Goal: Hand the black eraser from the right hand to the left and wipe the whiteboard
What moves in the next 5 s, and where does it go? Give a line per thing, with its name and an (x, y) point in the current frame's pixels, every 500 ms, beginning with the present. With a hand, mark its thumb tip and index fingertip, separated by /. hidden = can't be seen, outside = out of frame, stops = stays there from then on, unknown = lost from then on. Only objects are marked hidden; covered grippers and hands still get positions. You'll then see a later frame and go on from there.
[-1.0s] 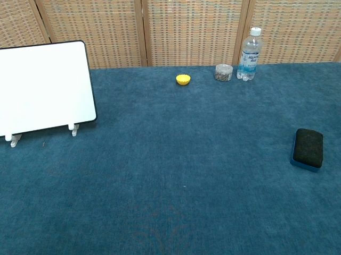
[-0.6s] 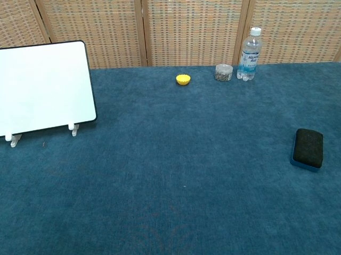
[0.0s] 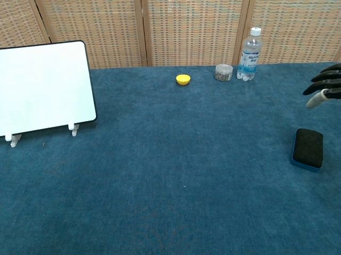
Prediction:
black eraser with blue base: (307, 149) (307, 149) (310, 151) (276, 129) (154, 129) (128, 158) (130, 160) stops
right robot hand: (340, 135)/(308, 106) (337, 155)/(284, 134) (326, 160)/(293, 148) (290, 137)/(263, 125) (166, 137)/(140, 127) (147, 159)/(75, 134) (232, 70)/(176, 23) outside outside outside outside
left robot hand: outside outside outside outside outside outside outside (0, 117)/(29, 71) (71, 154)/(124, 110) (96, 169)/(144, 138) (116, 176)/(157, 152)

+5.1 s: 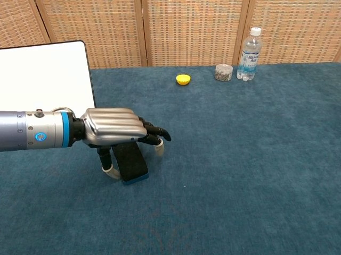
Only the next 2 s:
black eraser with blue base: (130, 160) (128, 156) (87, 86) (13, 65) (17, 80)
left robot hand: (119, 177)/(160, 155) (121, 173)/(146, 154) (84, 101)/(102, 81) (13, 80)/(26, 58) (17, 94)/(30, 70)

